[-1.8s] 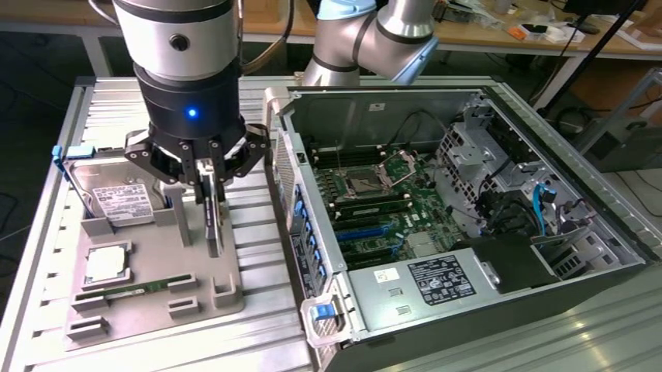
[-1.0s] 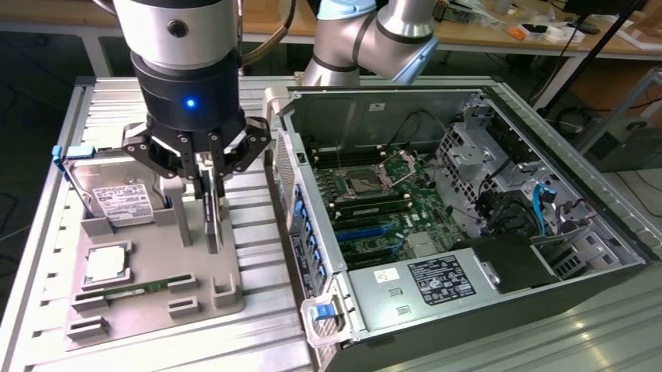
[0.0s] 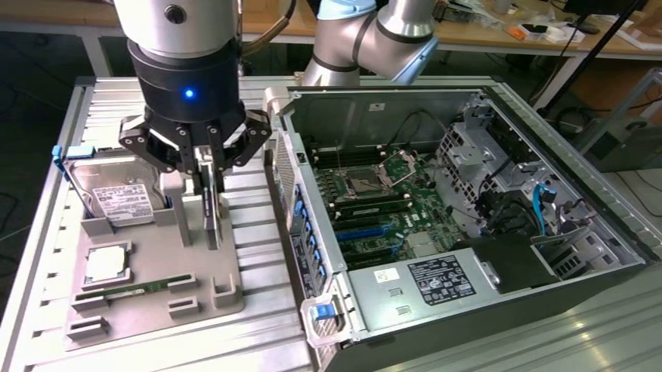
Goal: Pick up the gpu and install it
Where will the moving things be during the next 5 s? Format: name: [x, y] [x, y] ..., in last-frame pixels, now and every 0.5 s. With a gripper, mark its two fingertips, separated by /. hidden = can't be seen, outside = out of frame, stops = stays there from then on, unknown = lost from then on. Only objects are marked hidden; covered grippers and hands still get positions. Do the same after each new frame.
graphics card: [209, 198] [209, 195] [209, 191] [208, 187] [208, 184] [207, 179] [207, 175] [207, 173] [207, 170] stops
gripper: [218, 185]/[202, 187] [218, 183]/[202, 184] [217, 179]/[201, 181] [217, 175]/[200, 177] [216, 172]/[200, 174] [216, 168]/[199, 169] [215, 163]/[198, 165] [215, 158]/[197, 159] stops

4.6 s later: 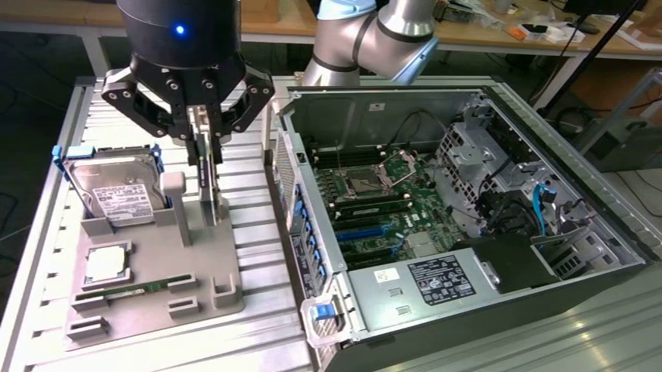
graphics card: [207, 167] [209, 167] [214, 167] [219, 166] [223, 166] [226, 166] [228, 165] [231, 165] [234, 165] [237, 165] [242, 164]
gripper: [215, 157]/[197, 158] [217, 156]/[200, 158] [222, 156]/[205, 157] [227, 155]/[209, 157] [230, 155]/[213, 157] [233, 155]/[216, 156] [235, 155]/[219, 156] [238, 154]/[221, 156] [241, 154]/[224, 156] [245, 154]/[228, 155] [249, 154]/[232, 155]

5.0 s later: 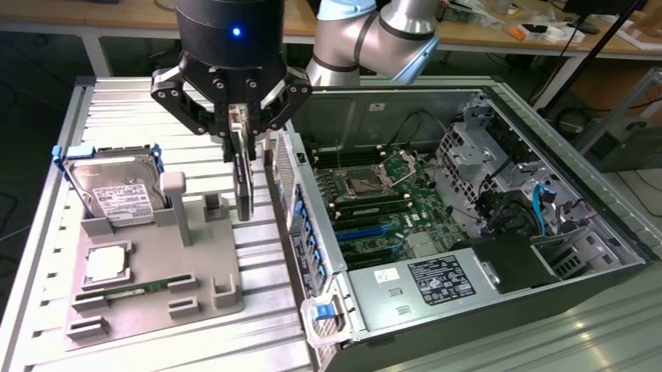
graphics card: [242, 164] [246, 164] [250, 164] [255, 163] [255, 163] [255, 163] [255, 163] [255, 163] [255, 163] [259, 163] [268, 163]
gripper: [249, 154]/[232, 155] [252, 153]/[236, 155] [257, 153]/[241, 154] [261, 153]/[245, 154] [261, 153]/[245, 154] [261, 153]/[245, 154] [261, 153]/[245, 154] [261, 153]/[245, 154] [261, 153]/[245, 154] [261, 153]/[245, 154] [273, 152]/[257, 153]

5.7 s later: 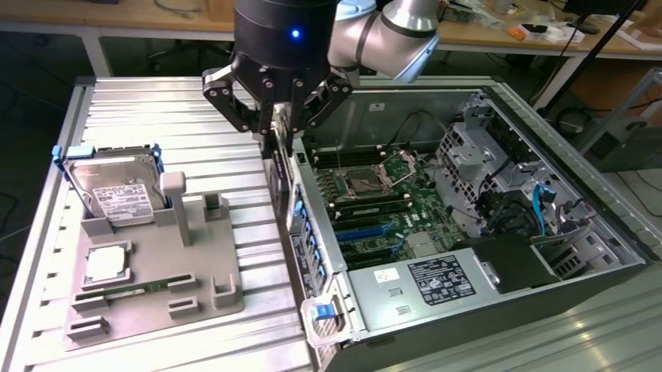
graphics card: [280, 163] [286, 163] [292, 163] [297, 163] [303, 162] [308, 162] [313, 161] [319, 161] [324, 161] [330, 161] [334, 160]
gripper: [285, 151]/[270, 152] [290, 150]/[275, 152] [296, 150]/[280, 151] [301, 150]/[286, 151] [306, 149]/[291, 150] [311, 149]/[297, 150] [316, 148]/[302, 149] [322, 148]/[307, 149] [327, 148]/[313, 149] [331, 147]/[317, 148] [336, 147]/[322, 148]

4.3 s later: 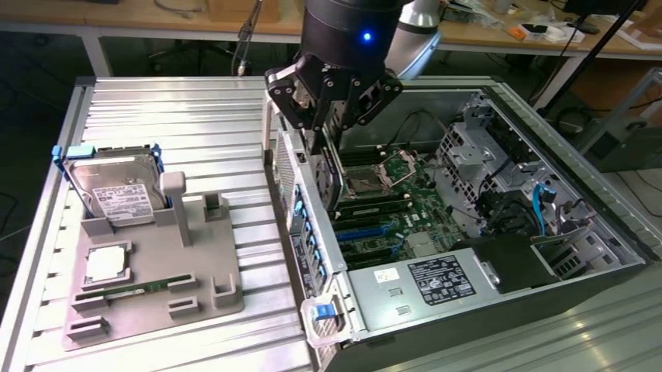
graphics card: [328, 161] [332, 160] [337, 160] [341, 160] [346, 159] [350, 159] [354, 159] [358, 158] [361, 158] [365, 158] [369, 157]
gripper: [329, 147]/[315, 148] [334, 147]/[320, 148] [339, 147]/[325, 148] [344, 146]/[330, 147] [348, 146]/[334, 147] [352, 146]/[338, 147] [356, 145]/[342, 146] [359, 145]/[346, 146] [363, 145]/[350, 146] [367, 144]/[354, 145] [371, 144]/[358, 145]

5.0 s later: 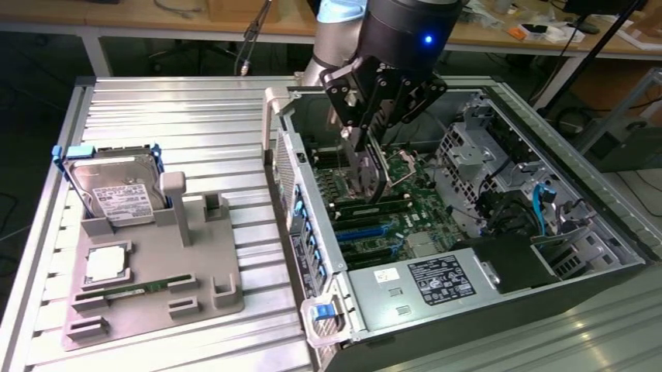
graphics card: [369, 157] [372, 157] [373, 157] [373, 157] [375, 157] [378, 157] [382, 156] [385, 156] [388, 156] [392, 155] [396, 155]
gripper: [371, 144]/[358, 145] [374, 144]/[361, 145] [375, 144]/[362, 145] [375, 144]/[362, 145] [376, 144]/[363, 145] [380, 143]/[367, 144] [384, 143]/[371, 144] [387, 143]/[375, 144] [391, 143]/[378, 144] [394, 142]/[382, 143] [398, 142]/[386, 143]

